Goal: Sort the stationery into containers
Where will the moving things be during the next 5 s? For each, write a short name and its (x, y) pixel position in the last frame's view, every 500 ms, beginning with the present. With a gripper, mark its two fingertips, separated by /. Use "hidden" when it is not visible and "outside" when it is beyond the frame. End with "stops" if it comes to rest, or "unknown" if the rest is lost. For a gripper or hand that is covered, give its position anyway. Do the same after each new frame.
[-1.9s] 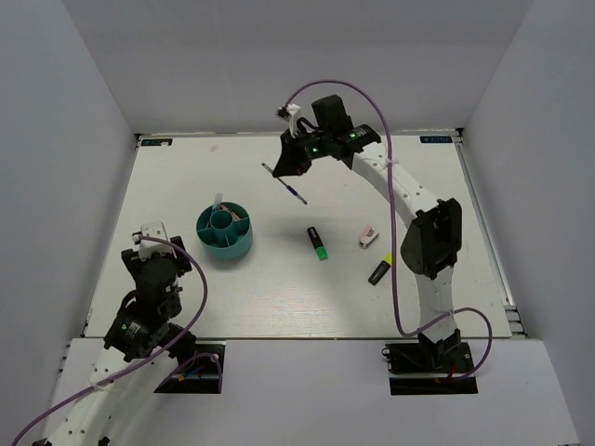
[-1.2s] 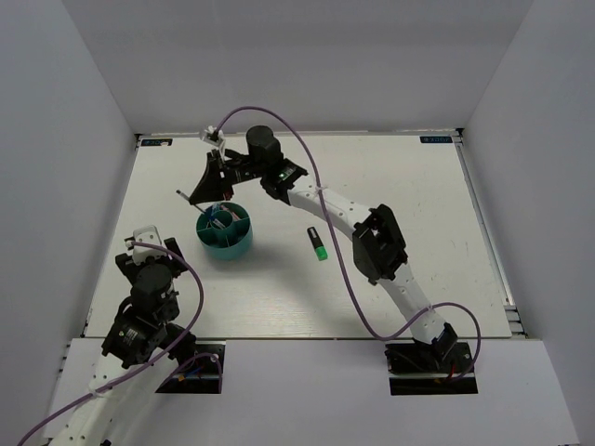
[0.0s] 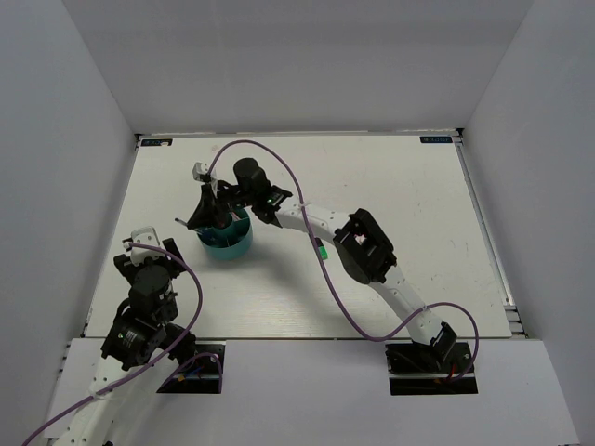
robot's left gripper: (137, 254)/(167, 244) (137, 254)/(167, 244) (137, 254)/(167, 244) (138, 254)/(167, 245) (185, 248)/(187, 248) (240, 251)/(240, 251) (199, 246)/(230, 251) (186, 246)/(219, 249) stops
robot's right gripper: (187, 225)/(187, 225) (192, 234)/(192, 229) (197, 237)/(196, 228) (202, 227)/(202, 219) (289, 176)/(295, 171) (357, 224)/(358, 224) (313, 238)/(325, 233) (308, 237)/(319, 231) (308, 233)/(318, 227) (310, 237)/(315, 234) (306, 240)/(310, 236)

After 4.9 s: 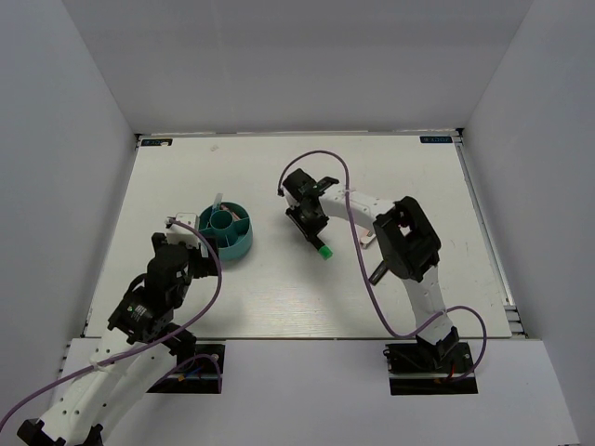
green-capped black highlighter: (318, 243) (282, 220) (247, 213) (231, 215) (227, 215) (232, 219) (233, 220) (233, 220) (235, 223) (238, 225) (239, 228)
robot's left gripper: (182, 246)/(216, 248) (181, 247)/(214, 250) (170, 247)/(204, 246) (167, 247)/(202, 245) stops
robot's right gripper: (308, 239)/(313, 235) (272, 214)/(276, 210) (235, 204)/(238, 199) (219, 210)/(221, 205) (215, 206)/(217, 202) (221, 210)/(223, 207) (223, 210)/(224, 206) (223, 210)/(225, 206) (225, 214)/(227, 210) (224, 219)/(229, 209) (224, 220)/(229, 208)

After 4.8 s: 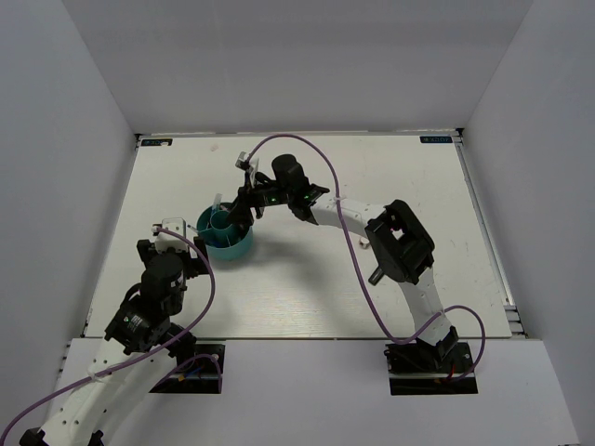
yellow-capped black highlighter: (382, 269) (382, 269) (382, 269) (382, 269) hidden hidden hidden (374, 265) (295, 223) (253, 220) (240, 216)
robot's left gripper: (164, 247)/(199, 245) (165, 247)/(198, 245) (183, 249)/(212, 252) (197, 256)/(228, 263) (197, 257)/(228, 264) (197, 257)/(228, 264) (196, 257)/(227, 264) (193, 256)/(225, 262) (165, 250)/(200, 247) (146, 260)/(181, 251) (144, 264)/(178, 254)
robot's right gripper: (224, 220)/(229, 208) (230, 200)/(231, 197) (314, 199)/(326, 181) (393, 287)/(376, 266) (382, 276)/(366, 260) (382, 282)/(369, 268) (382, 282)/(374, 274) (364, 271)/(361, 266) (287, 219)/(289, 214) (242, 208)/(243, 206) (233, 204)/(233, 202)

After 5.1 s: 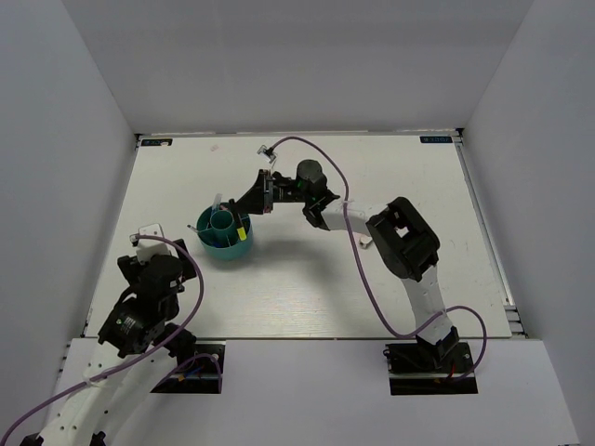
robot's left gripper: (144, 265)/(178, 255) (144, 267)/(179, 257) (145, 268)/(179, 258) (146, 268)/(180, 258) (163, 263)/(170, 261) (185, 266)/(217, 268) (192, 266)/(221, 268) stops
robot's right gripper: (231, 208)/(232, 206) (230, 206)/(231, 203) (231, 215)/(232, 211) (230, 231)/(234, 216) (238, 207)/(238, 207) (332, 218)/(336, 208) (386, 254)/(377, 237) (373, 244)/(361, 226) (368, 249)/(355, 234) (371, 249)/(360, 236) (362, 246)/(356, 239)

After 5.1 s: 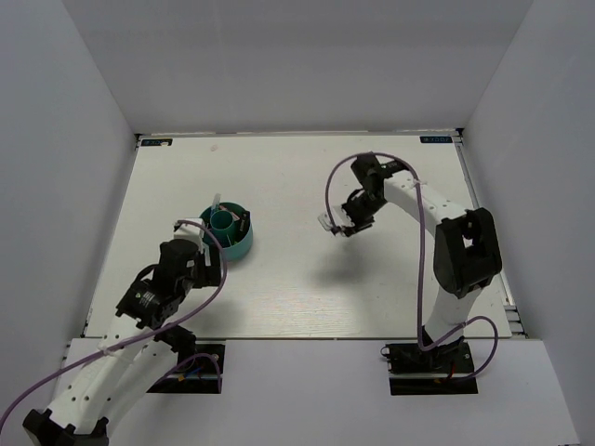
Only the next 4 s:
small pink and white stapler: hidden (261, 186) (215, 210) (219, 214) (219, 214) (220, 216) (223, 222) stops
robot's left gripper: (187, 265)/(217, 267) (169, 262)/(200, 258) (164, 261)/(196, 256) (164, 261)/(195, 256) (164, 261)/(195, 256) (164, 261)/(195, 256) (164, 261)/(195, 256) (183, 257)/(183, 257) (191, 266)/(222, 268)
robot's right gripper: (346, 234)/(341, 226) (249, 183)/(249, 176) (210, 205)/(208, 200) (214, 211)/(213, 206) (213, 211)/(213, 206) (215, 215)/(214, 210) (216, 219)/(214, 209) (223, 191)/(227, 183) (332, 219)/(354, 200)

